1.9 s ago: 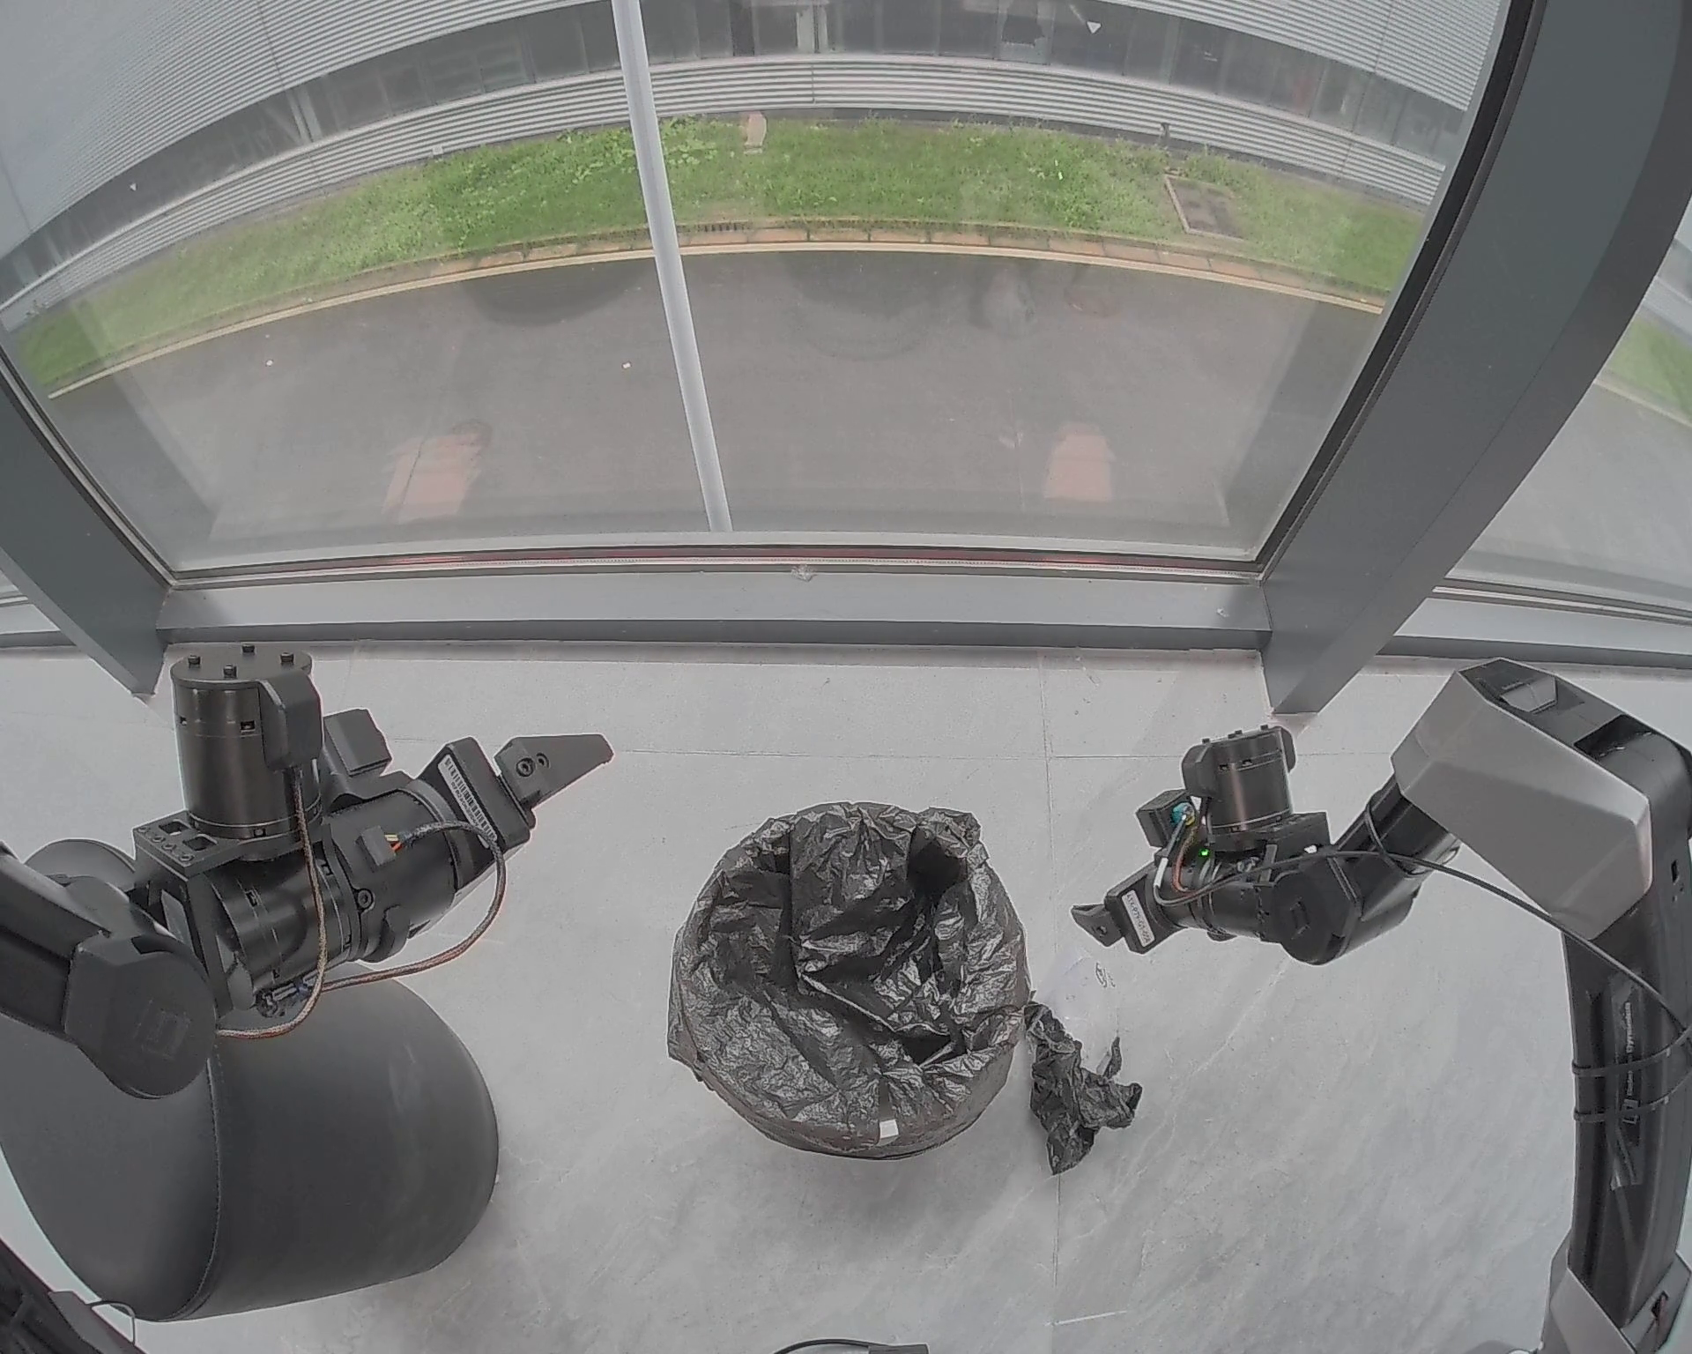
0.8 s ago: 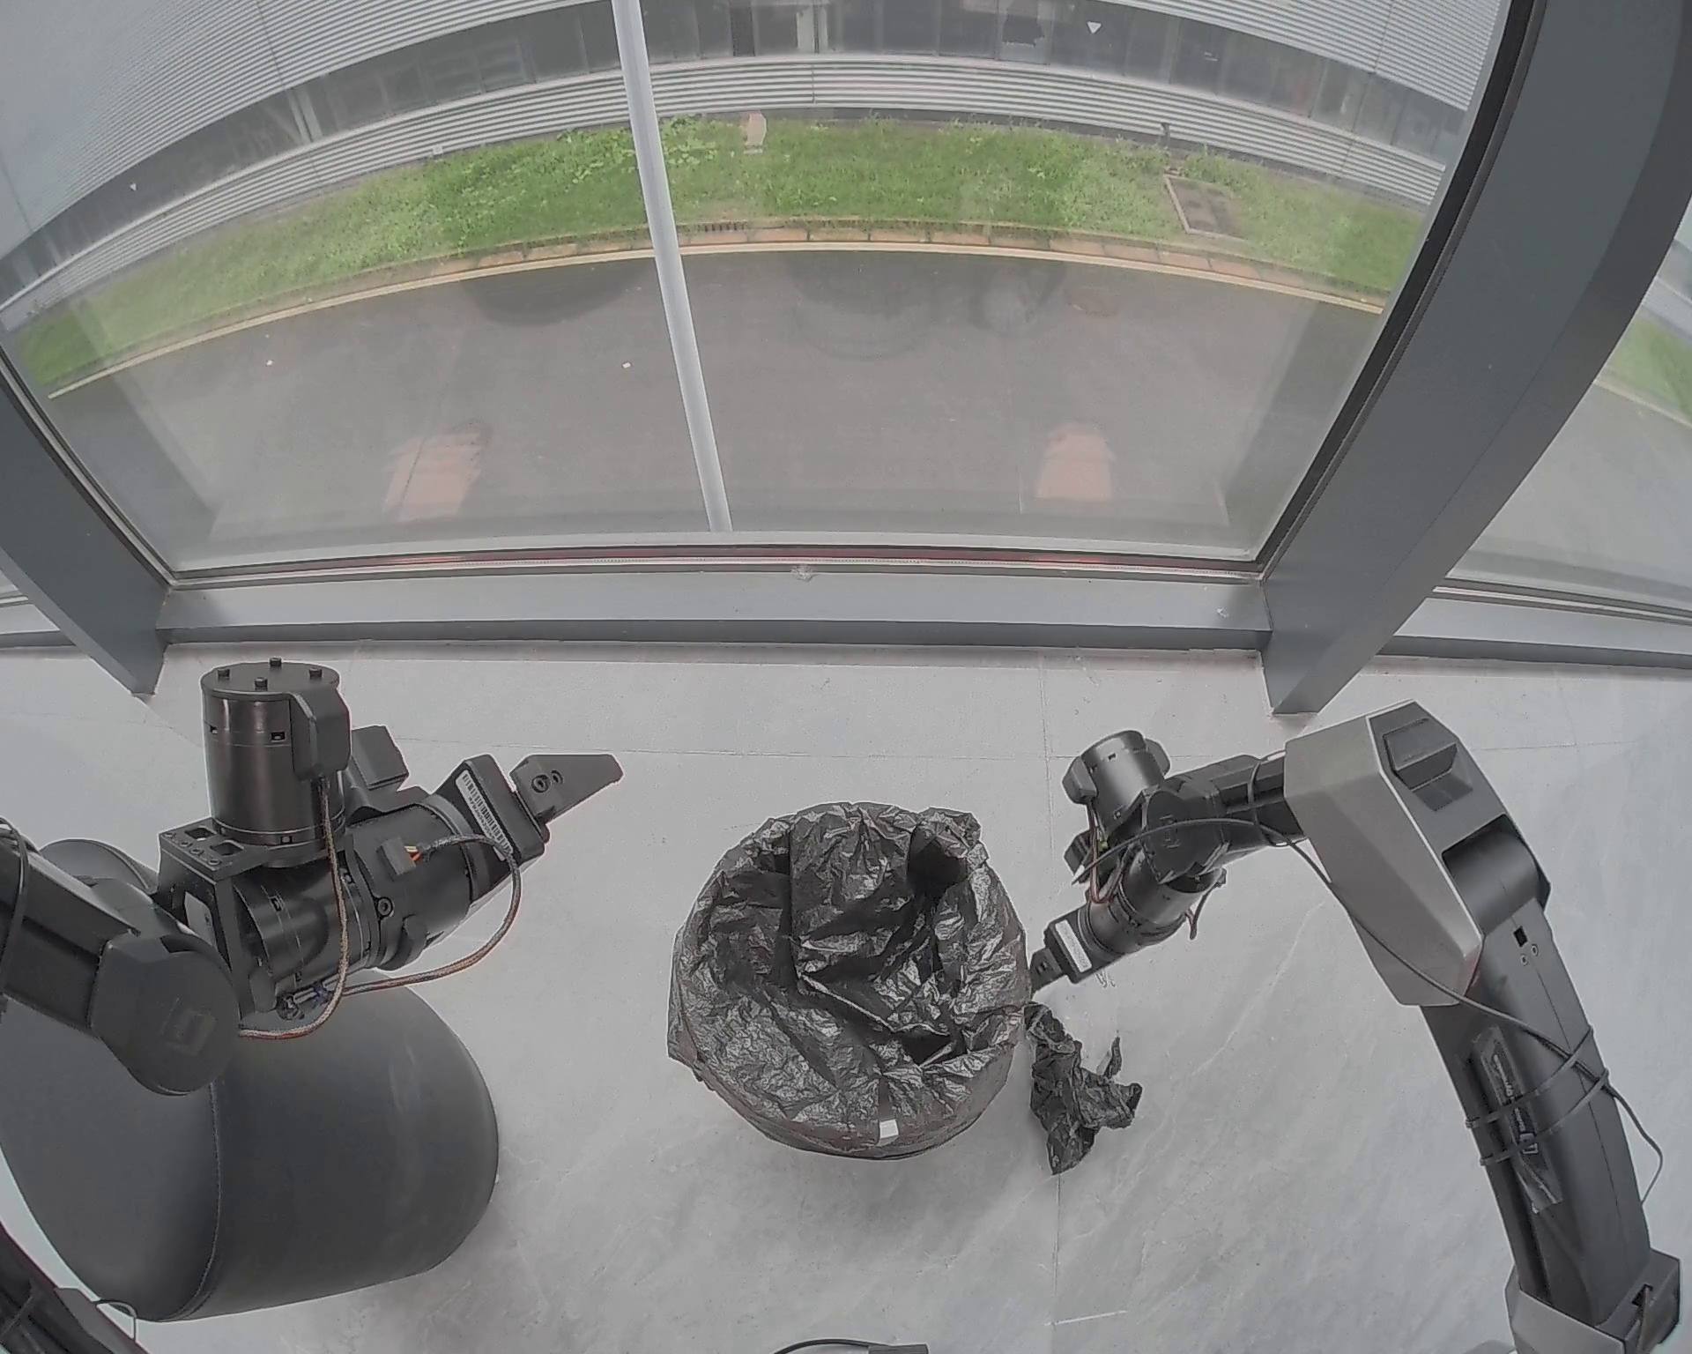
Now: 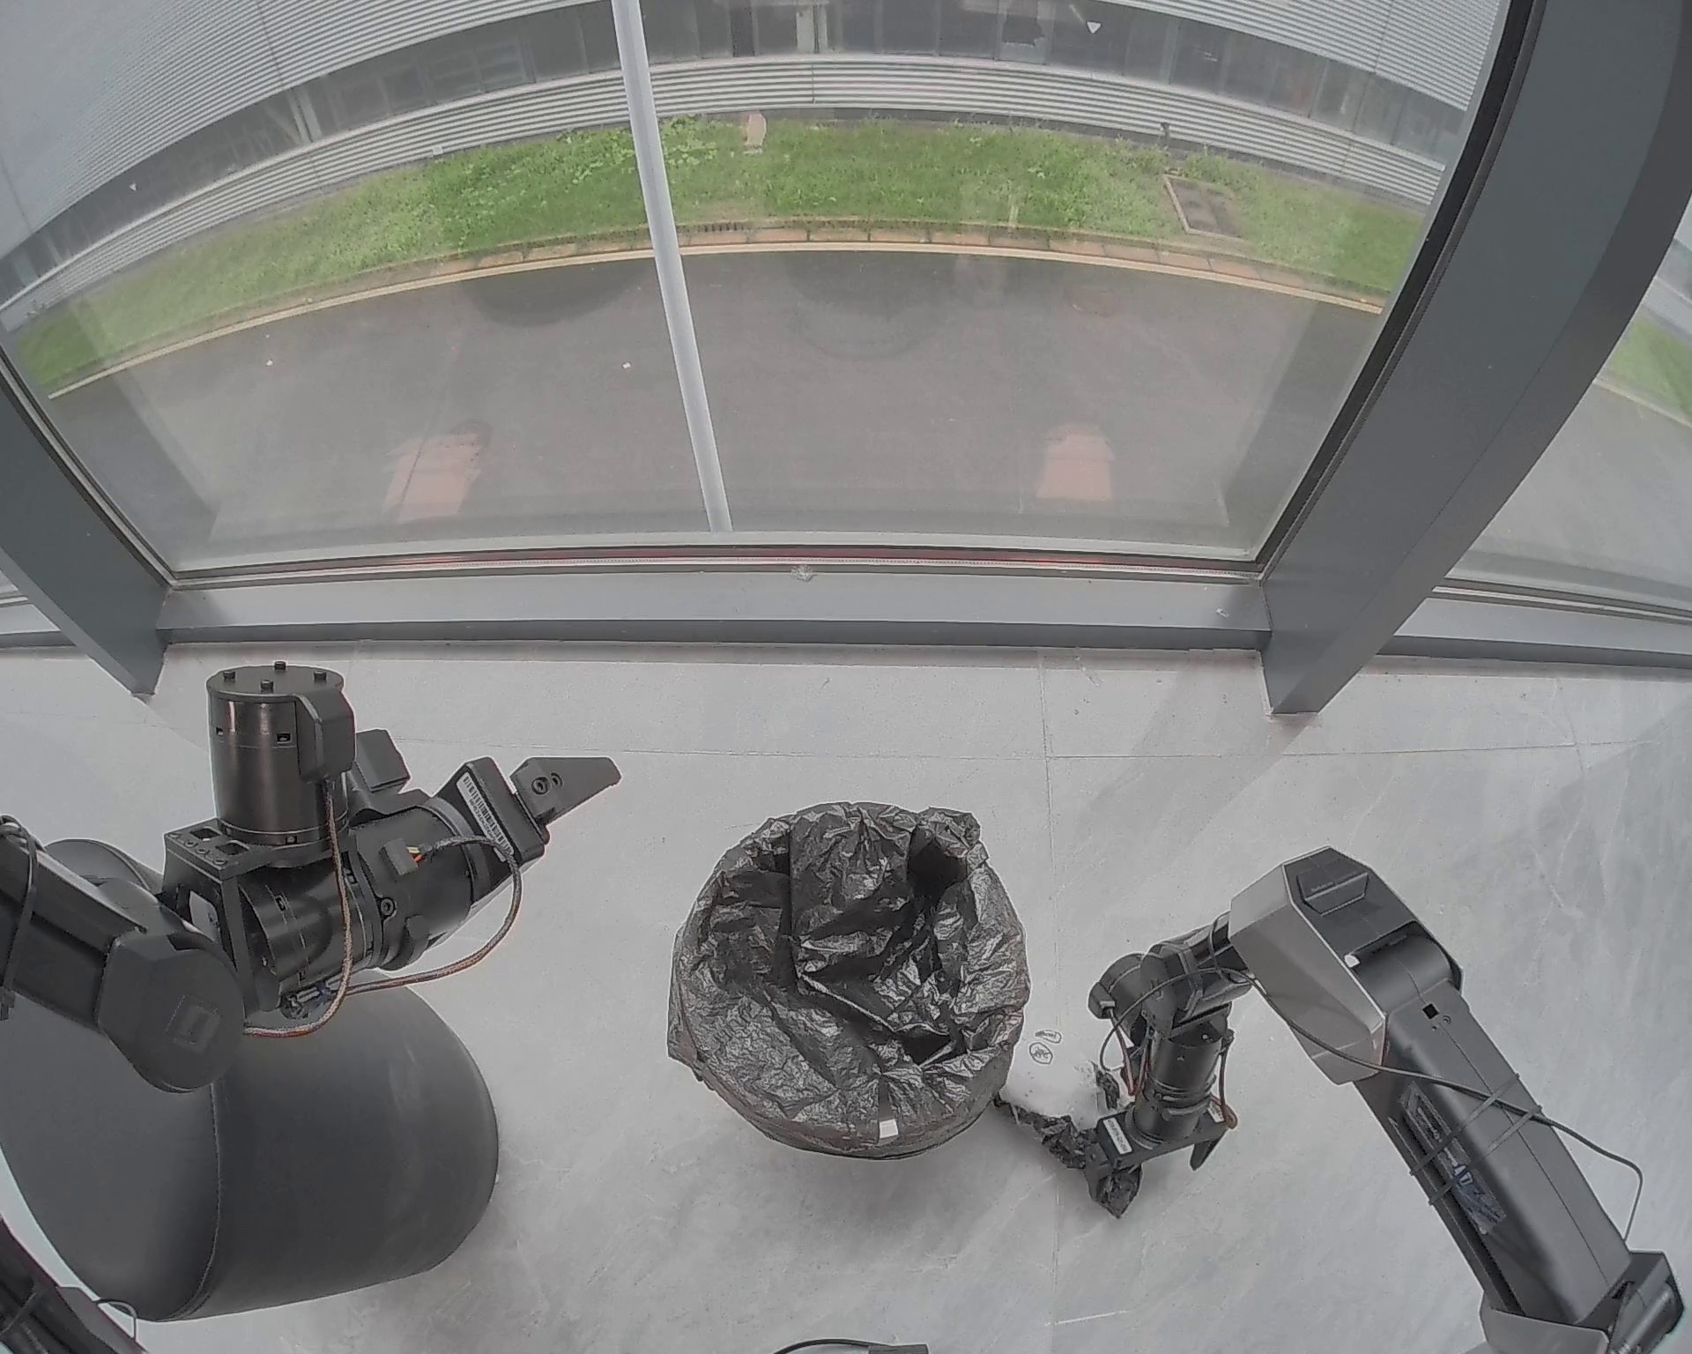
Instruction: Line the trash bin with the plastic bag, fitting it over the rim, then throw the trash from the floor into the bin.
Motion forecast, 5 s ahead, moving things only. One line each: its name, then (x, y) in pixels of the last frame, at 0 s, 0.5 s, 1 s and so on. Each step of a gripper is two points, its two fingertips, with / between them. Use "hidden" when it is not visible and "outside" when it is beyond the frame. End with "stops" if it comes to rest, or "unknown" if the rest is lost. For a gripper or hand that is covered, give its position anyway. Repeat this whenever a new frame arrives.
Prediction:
crumpled black plastic scrap: (1084, 1153) (1068, 1100) (1071, 1092) (1068, 1095) (1102, 995) (1066, 965) (983, 983) (900, 1000) (854, 1014) stops
white plastic packet: (1055, 1076) (1068, 1037) (1065, 1018) (1060, 1013) (1083, 901) (1028, 871) (921, 895) (815, 919) (767, 935) (771, 943) (783, 949)
robot's left gripper: (519, 864)/(615, 780) (519, 865)/(615, 781) (520, 865)/(615, 781) (521, 867)/(616, 783) (519, 863)/(614, 778) (474, 798)/(571, 708) (210, 847)/(328, 821) (159, 973)/(266, 982) (152, 986)/(254, 996) (145, 991)/(245, 1003) (141, 998)/(239, 1013)
robot's right gripper: (1098, 1196)/(1190, 1166) (1060, 1114)/(1156, 1090) (1030, 1077)/(1126, 1054) (1055, 1081)/(1089, 1072) (1097, 1022)/(1101, 1020) (1085, 842)/(1090, 839) (911, 880)/(918, 875) (858, 945)/(887, 919) (771, 997)/(881, 908) (712, 995)/(830, 909) (746, 1001)/(857, 928)

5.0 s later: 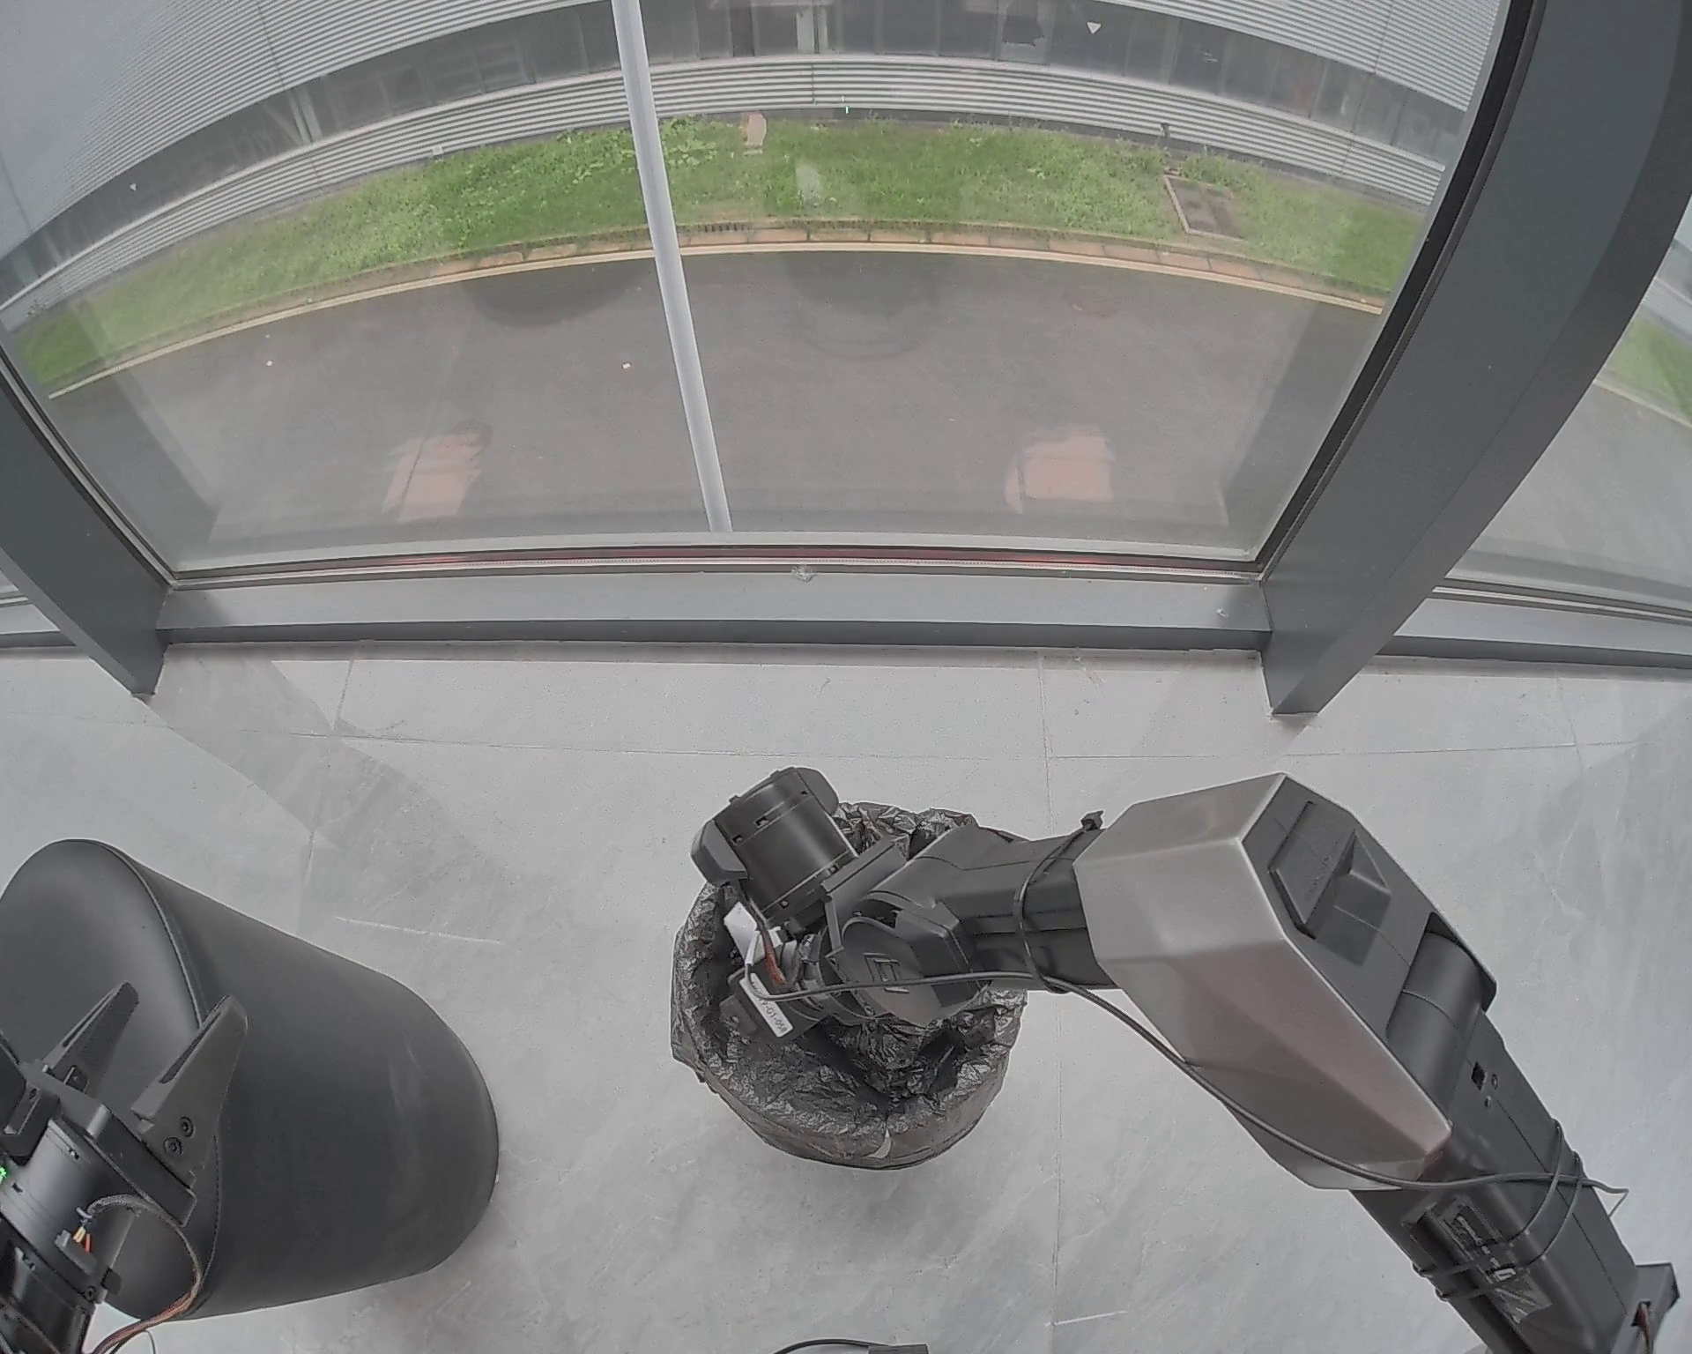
crumpled black plastic scrap: (851, 1026) (890, 1040) (906, 1054) (908, 1052) (904, 1045) stops
white plastic packet: (783, 949) (865, 970) (894, 979) (901, 971) stops
robot's left gripper: (141, 998)/(239, 1013) (137, 1004)/(234, 1021) (145, 1010)/(242, 1032) (143, 1010)/(240, 1032) (141, 1010)/(237, 1031) (136, 1019)/(230, 1043) stops
robot's right gripper: (746, 1001)/(857, 928) (838, 1024)/(939, 962) (864, 1065)/(959, 1003) (863, 1063)/(957, 1000) (825, 1003)/(929, 935) (783, 966)/(889, 890) (791, 967)/(899, 881) (817, 924)/(891, 867) (864, 960)/(869, 956) (877, 957)/(881, 954) (854, 930)/(858, 926)

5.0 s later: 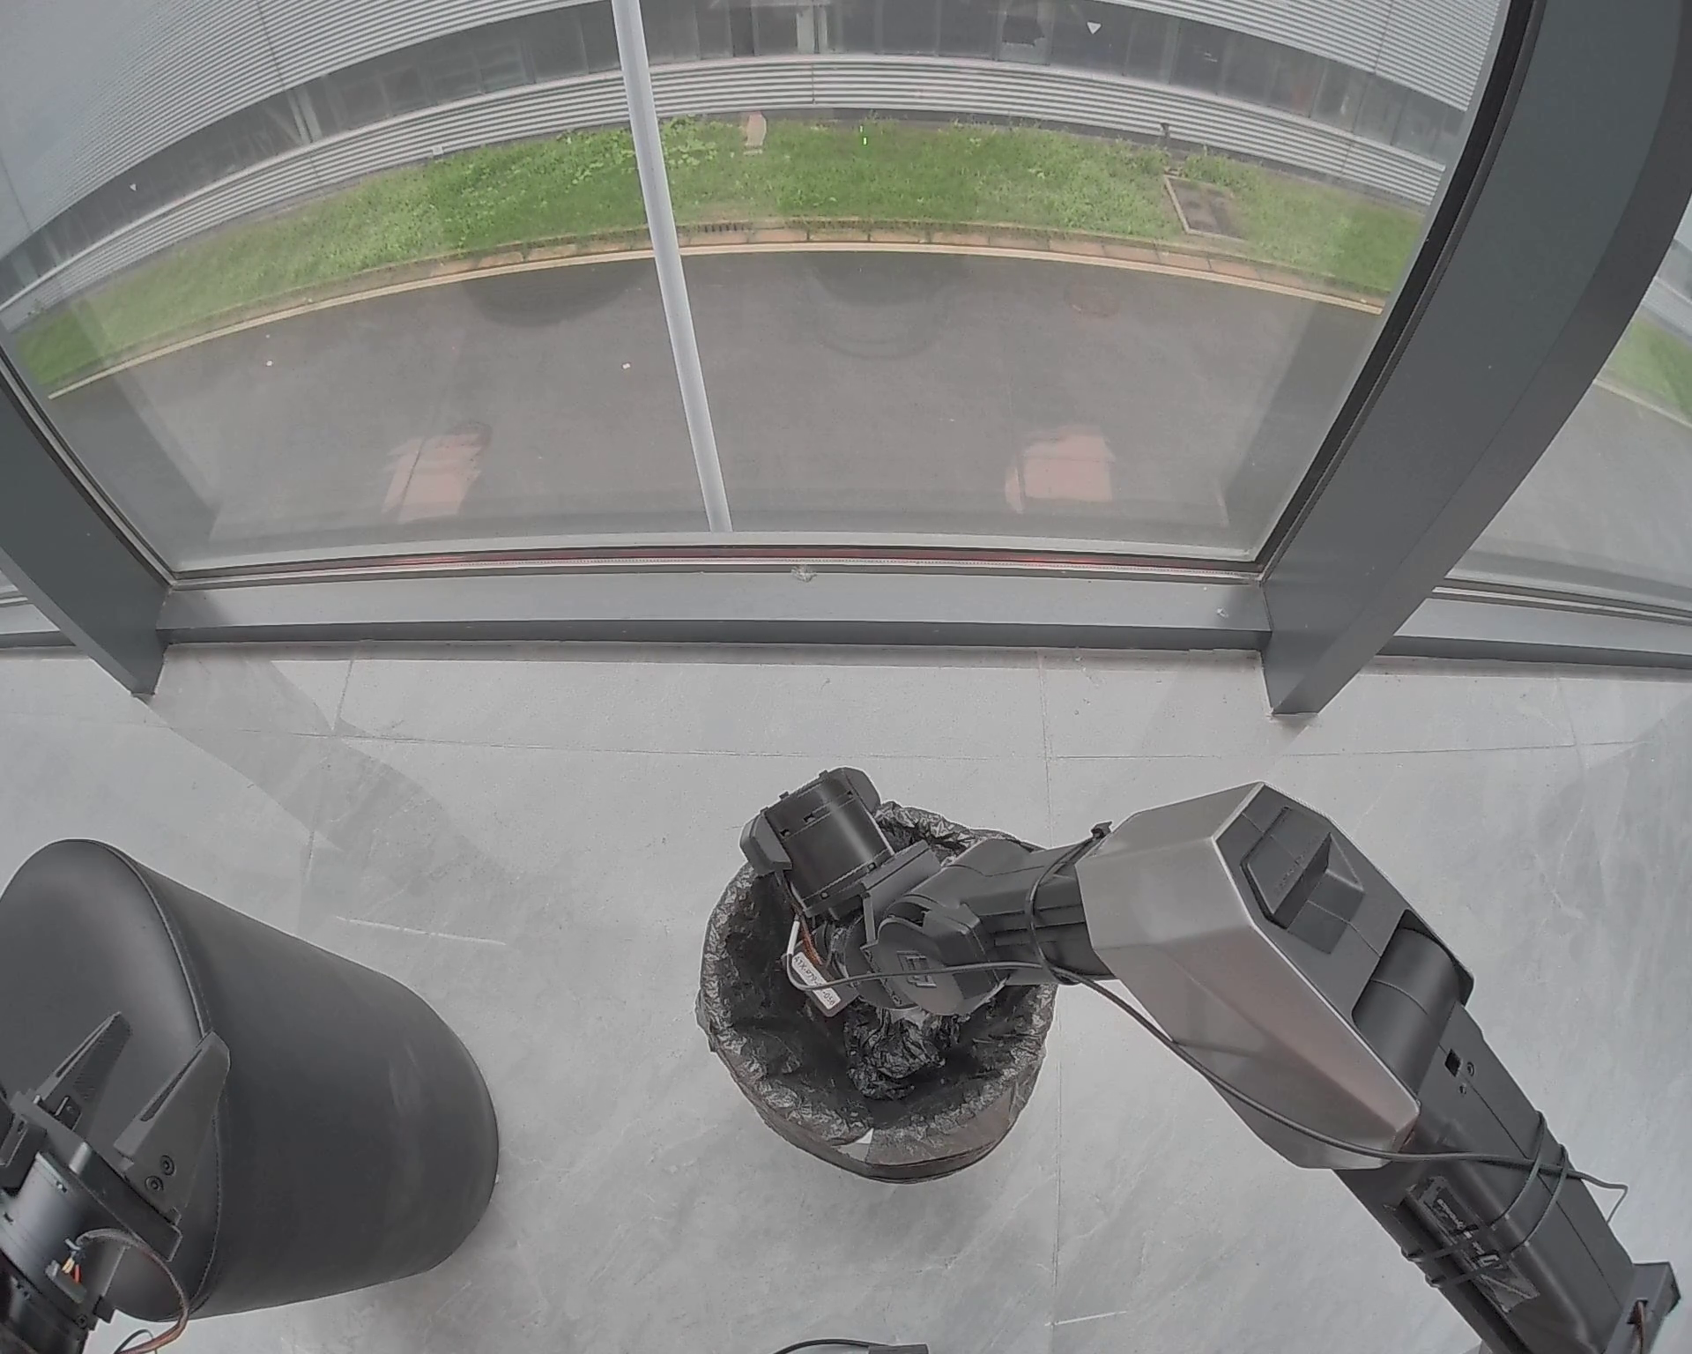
robot's left gripper: (133, 1028)/(222, 1049) (136, 1032)/(224, 1054) (136, 1033)/(223, 1053) (134, 1037)/(222, 1058) (147, 1053)/(245, 1083) (107, 1084)/(230, 1144) (50, 1121)/(168, 1166) (48, 1163)/(163, 1194) (57, 1166)/(181, 1211) (78, 1158)/(213, 1230) (75, 1163)/(188, 1208)
robot's right gripper: (854, 930)/(858, 926) (884, 934)/(889, 930) (880, 934)/(884, 931) (929, 922)/(933, 918) (1177, 876)/(1180, 871) (1445, 820)/(1448, 813) outside outside stops

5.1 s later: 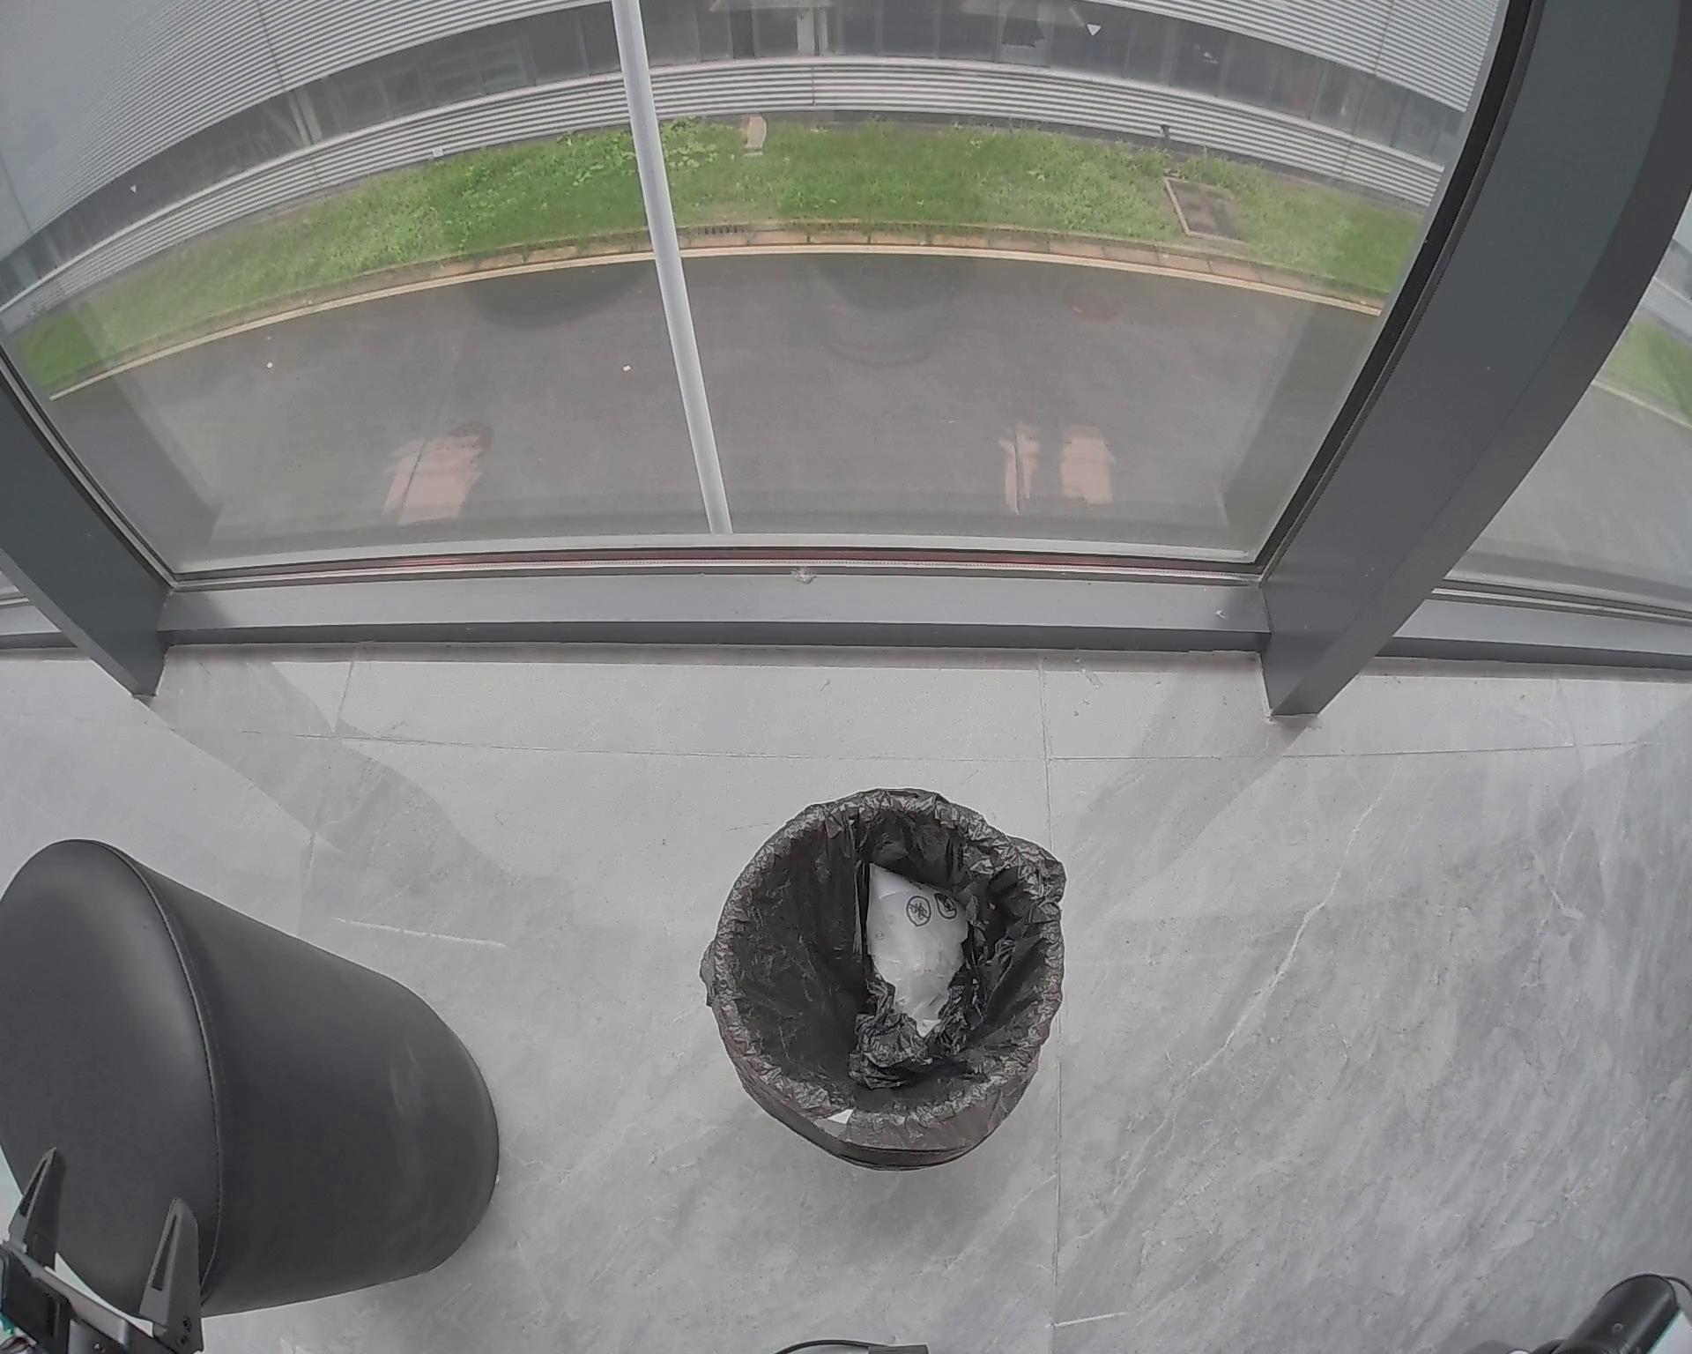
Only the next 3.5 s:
robot's left gripper: (68, 1160)/(186, 1207) (91, 1159)/(215, 1228) stops
robot's right gripper: outside outside outside outside outside outside (1644, 1101)/(1649, 1098) (1644, 1101)/(1648, 1098)

